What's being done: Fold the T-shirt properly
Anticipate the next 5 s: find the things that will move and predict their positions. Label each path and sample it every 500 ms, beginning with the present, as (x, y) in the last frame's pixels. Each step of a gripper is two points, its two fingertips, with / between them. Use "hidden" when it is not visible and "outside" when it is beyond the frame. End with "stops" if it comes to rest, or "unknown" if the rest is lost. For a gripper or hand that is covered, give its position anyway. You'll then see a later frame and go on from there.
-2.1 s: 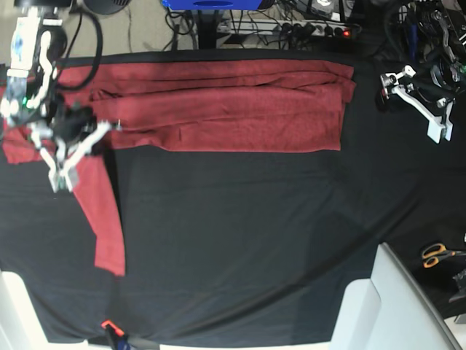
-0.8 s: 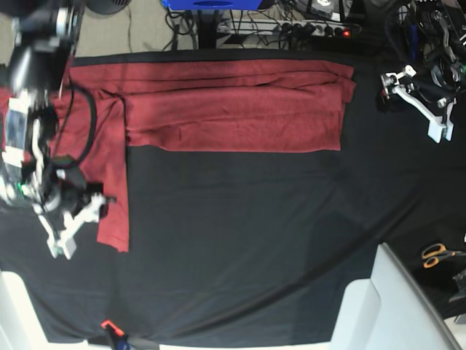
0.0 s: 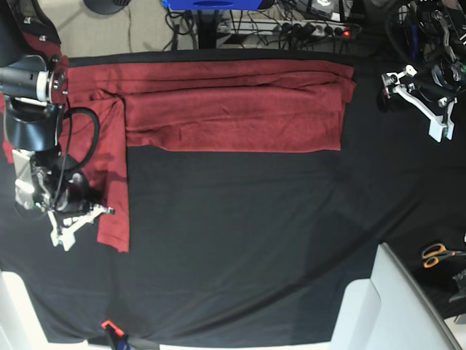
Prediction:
robot's left gripper: (417, 103)/(383, 108) (420, 104)/(386, 108) (460, 97)/(429, 104) (461, 98)/(430, 105) (458, 91)/(428, 99) (456, 92)/(426, 101) (463, 55)/(435, 63) (453, 55)/(424, 60) (443, 55)/(413, 56) (443, 56)/(413, 57) (443, 60)/(413, 61)
robot's right gripper: (102, 215)/(92, 212) (120, 223)/(120, 223) (144, 200)/(143, 200) (200, 151)/(200, 151) (230, 119)/(229, 119) (248, 102)/(247, 102) (247, 78)/(224, 99) (263, 104)/(240, 125) (238, 120)/(214, 133) (231, 126)/(227, 128) (258, 105)/(257, 106)

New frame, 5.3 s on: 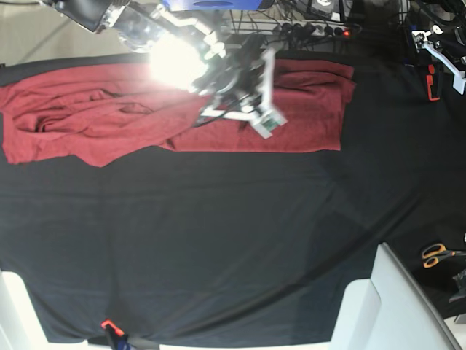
robot's left gripper: (443, 60)/(414, 61) (443, 60)/(414, 61) (443, 60)/(414, 61) (445, 61)/(415, 62) (445, 61)/(415, 62) (445, 61)/(415, 62) (446, 66)/(416, 68) (446, 63)/(416, 65) (423, 84)/(414, 84) (380, 119)/(356, 124) (347, 114)/(319, 118)
robot's right gripper: (267, 101)/(266, 101) (306, 88)/(306, 89) (322, 84)/(321, 84) (338, 96)/(338, 97) (346, 103)/(345, 104) (359, 124)/(358, 125) (334, 108)/(331, 113) (256, 145)/(230, 165) (141, 154)/(111, 159) (140, 132)/(111, 136) (138, 128)/(110, 132)

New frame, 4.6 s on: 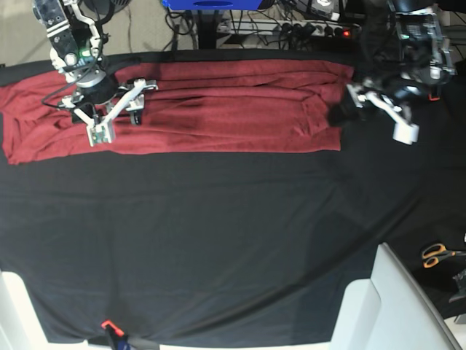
red long-sleeved T-shirt: (173, 109) (173, 109) (174, 109) (183, 109) (213, 109) (189, 110) (180, 110) (178, 110) (177, 110) stops
robot's left gripper: (360, 119)/(335, 123) (346, 114)/(318, 118) (333, 105)/(325, 107) (355, 111)/(353, 111) (393, 120)/(391, 119) (297, 115)/(294, 114) (247, 127)/(245, 125) (232, 131)/(230, 129) (229, 129)/(226, 127) (226, 133)/(224, 132) (223, 130)/(220, 129)
robot's right gripper: (138, 128)/(110, 132) (138, 128)/(110, 133) (138, 129)/(110, 133) (138, 134)/(109, 138) (139, 136)/(109, 141) (124, 143)/(95, 145) (116, 146)/(87, 148) stops

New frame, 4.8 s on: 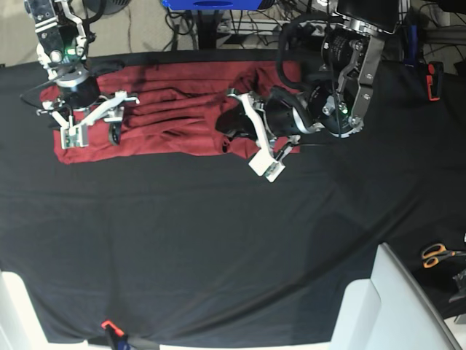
robot's left gripper: (224, 131)/(221, 129) (209, 131)/(207, 129) (213, 127)/(210, 125) (201, 132)/(197, 129) (163, 133)/(152, 121) (381, 143)/(381, 143) (413, 118)/(413, 118) (413, 117)/(413, 117) (413, 117)/(413, 117) (411, 110)/(411, 110) (407, 109)/(407, 109)
robot's right gripper: (116, 146)/(86, 148) (116, 146)/(86, 148) (116, 146)/(86, 148) (116, 146)/(86, 148) (115, 147)/(86, 149) (170, 154)/(159, 158) (256, 108)/(256, 108) (234, 117)/(233, 117) (202, 103)/(202, 103) (194, 109)/(193, 109) (215, 114)/(214, 114)

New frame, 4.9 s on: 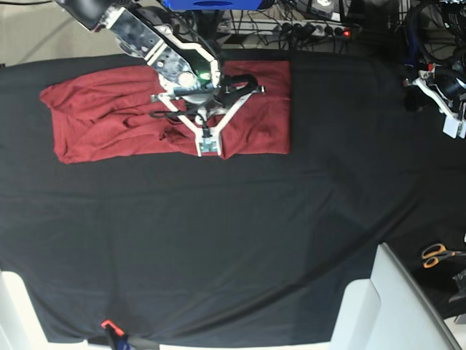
robot's left gripper: (409, 109)/(409, 109) (407, 108)/(407, 108) (406, 108)/(406, 108) (407, 108)/(407, 108) (407, 110)/(407, 110) (417, 106)/(416, 106) (411, 82)/(411, 82) stops
robot's right gripper: (216, 114)/(216, 114) (200, 127)/(199, 127) (168, 152)/(167, 152) (175, 137)/(172, 136) (177, 114)/(149, 115) (175, 99)/(148, 100) (171, 92)/(151, 93) (165, 88)/(163, 88) (165, 84)/(164, 84) (154, 105)/(137, 104) (152, 120)/(118, 113)

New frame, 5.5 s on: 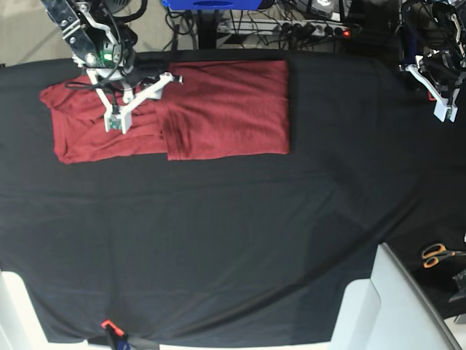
robot's left gripper: (410, 88)/(410, 88) (410, 88)/(410, 88) (406, 85)/(406, 85) (406, 86)/(406, 86) (406, 86)/(406, 86) (406, 85)/(406, 85) (406, 85)/(406, 85) (406, 85)/(406, 85) (406, 79)/(405, 79) stops
robot's right gripper: (156, 102)/(135, 99) (144, 80)/(144, 80) (181, 109)/(181, 109) (177, 89)/(177, 89) (173, 110)/(173, 109) (75, 184)/(58, 177) (37, 137)/(20, 124) (69, 123)/(50, 111) (100, 121)/(81, 113) (120, 114)/(105, 110) (121, 123)/(109, 120)

